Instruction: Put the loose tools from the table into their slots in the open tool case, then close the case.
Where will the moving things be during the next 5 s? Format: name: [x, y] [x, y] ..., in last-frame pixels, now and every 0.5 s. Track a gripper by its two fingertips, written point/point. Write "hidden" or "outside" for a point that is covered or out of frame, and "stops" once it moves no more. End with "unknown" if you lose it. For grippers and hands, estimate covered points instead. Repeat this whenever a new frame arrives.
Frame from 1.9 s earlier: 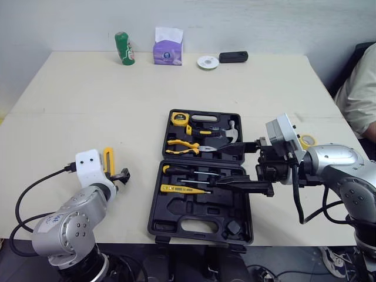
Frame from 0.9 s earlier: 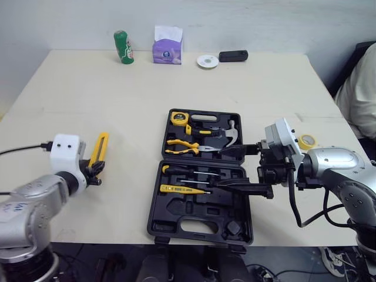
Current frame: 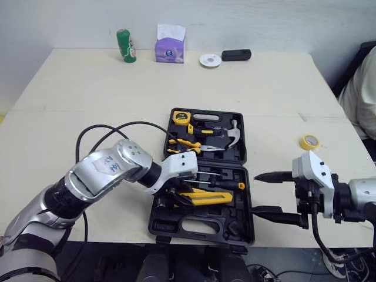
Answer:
yellow utility knife: [203, 199] [205, 204] [203, 207] [205, 208] [205, 209] [203, 209] [201, 209] [200, 209] [200, 209] [199, 209] [196, 208]
yellow tape roll: [310, 143] [310, 143] [310, 143] [313, 145] [313, 145] [311, 145] [308, 145] [305, 145] [306, 145] [305, 143] [301, 139]
left gripper: [192, 190]/[193, 204] [194, 197]/[195, 210] [192, 201]/[193, 213] [193, 203]/[195, 214] [208, 184]/[207, 208] [207, 188]/[205, 208] [200, 198]/[198, 209] [195, 205]/[193, 211] [127, 174]/[134, 190] [63, 155]/[82, 164] [97, 140]/[112, 155]
right gripper: [254, 178]/[249, 211] [253, 185]/[248, 217] [247, 182]/[243, 213] [248, 178]/[244, 210] [250, 183]/[246, 216] [250, 185]/[246, 218] [251, 185]/[247, 217] [251, 183]/[246, 213] [308, 172]/[301, 200] [364, 167]/[370, 187] [341, 162]/[358, 169]

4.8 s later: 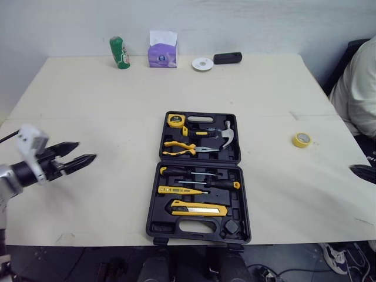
yellow tape roll: [301, 140] [300, 139] [299, 138] [298, 137] [297, 156] [296, 176] [295, 195] [299, 193] stops
left gripper: [79, 143]/[97, 155] [123, 135]/[135, 154] [167, 126]/[173, 153] [210, 117]/[210, 152] [211, 127]/[211, 163] [213, 137]/[211, 174] [214, 147]/[211, 185] stops
right gripper: [349, 167]/[369, 172] [330, 155]/[342, 165] [311, 144]/[316, 158] [292, 133]/[290, 151] [293, 153]/[292, 169] [293, 173]/[294, 186] [294, 193]/[296, 204] [307, 178]/[318, 208] [305, 179]/[318, 212] [294, 190]/[308, 221] [294, 190]/[305, 220]

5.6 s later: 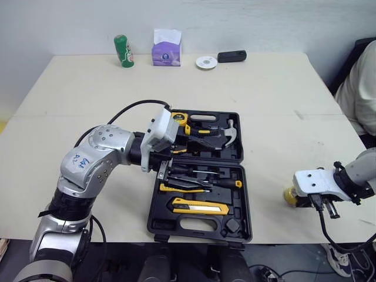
yellow tape roll: [294, 196] [250, 202] [237, 219] [236, 223] [235, 224] [234, 224] [234, 225] [235, 227] [235, 224] [235, 224] [237, 219]
left gripper: [215, 148]/[213, 186] [205, 178]/[200, 214] [198, 192]/[190, 231] [198, 194]/[188, 232] [199, 195]/[189, 234] [201, 197]/[191, 236] [203, 199]/[192, 238] [201, 193]/[193, 230] [175, 159]/[170, 186] [150, 159]/[150, 162] [160, 159]/[160, 163]
right gripper: [293, 194]/[295, 204] [251, 204]/[251, 214] [237, 218]/[239, 231] [236, 220]/[240, 234] [232, 221]/[235, 233] [228, 222]/[230, 230] [223, 222]/[224, 227] [227, 224]/[227, 229] [253, 158]/[252, 161] [251, 164]/[251, 167] [241, 161]/[241, 164]

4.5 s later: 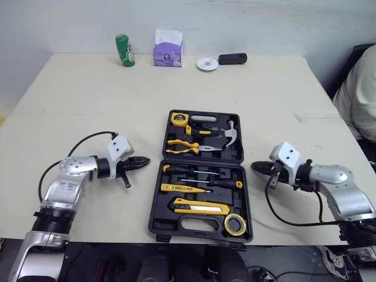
yellow utility knife: [199, 207] [201, 205] [200, 202] [199, 202] [199, 202] [200, 202] [198, 202] [197, 200] [199, 186] [199, 168] hidden
yellow tape roll: [235, 224] [237, 219] [237, 216] [236, 216] [236, 216] [237, 216] [235, 217] [234, 214] [236, 199] [233, 180] hidden
black plastic tool case: [202, 178] [203, 176] [202, 174] [202, 173] [202, 173] [203, 173] [200, 172] [200, 169] [202, 150] [204, 125] [201, 138]
left gripper: [150, 159]/[150, 162] [160, 159]/[160, 163] [165, 158]/[165, 163] [141, 157]/[147, 165] [141, 136]/[157, 143] [166, 142]/[163, 145] [165, 141]/[164, 147] [165, 139]/[164, 146] [165, 128]/[164, 134] [160, 111]/[160, 115] [141, 123]/[142, 127]
right gripper: [251, 164]/[251, 167] [241, 161]/[241, 164] [236, 158]/[236, 162] [258, 158]/[253, 166] [255, 134]/[241, 146] [246, 131]/[229, 138] [238, 136]/[234, 142] [236, 136]/[237, 143] [237, 128]/[237, 135] [241, 116]/[241, 121] [246, 148]/[246, 153]

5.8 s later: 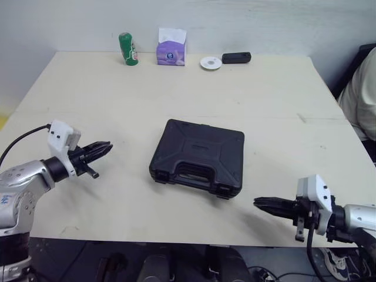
black plastic tool case: [197, 158] [198, 158] [199, 158] [224, 159] [224, 159] [213, 168] [207, 178] [208, 183] [209, 188] stops
left gripper: [110, 142]/[113, 145] [140, 126]/[142, 129] [170, 116]/[171, 119] [177, 132]/[177, 135] [183, 131]/[183, 134] [179, 141]/[179, 144] [192, 151]/[191, 154] [220, 156]/[219, 159] [244, 162]/[243, 164] [251, 169]/[249, 171] [248, 169]/[247, 171]
right gripper: [254, 200]/[253, 204] [237, 203]/[237, 207] [225, 202]/[225, 204] [239, 189]/[239, 193] [259, 182]/[259, 185] [254, 177]/[254, 180] [254, 180]/[254, 183] [264, 188]/[263, 191] [270, 193]/[270, 196] [265, 188]/[264, 191] [258, 186]/[257, 188]

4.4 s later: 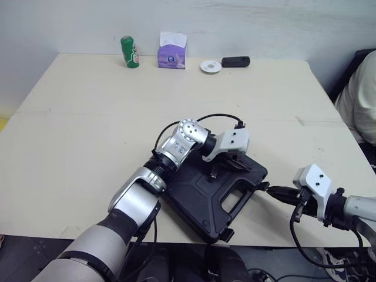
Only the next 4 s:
left gripper: [251, 169]/[249, 171] [249, 169]/[247, 171] [246, 168]/[244, 170] [239, 168]/[238, 170] [215, 192]/[213, 195] [211, 220]/[208, 224] [214, 220]/[211, 224] [214, 221]/[212, 224] [196, 177]/[190, 200]
right gripper: [267, 189]/[266, 192] [258, 186]/[258, 189] [255, 183]/[254, 186] [254, 185]/[254, 188] [247, 215]/[247, 218] [234, 234]/[234, 239] [228, 233]/[228, 238] [223, 227]/[223, 231] [264, 185]/[257, 207]

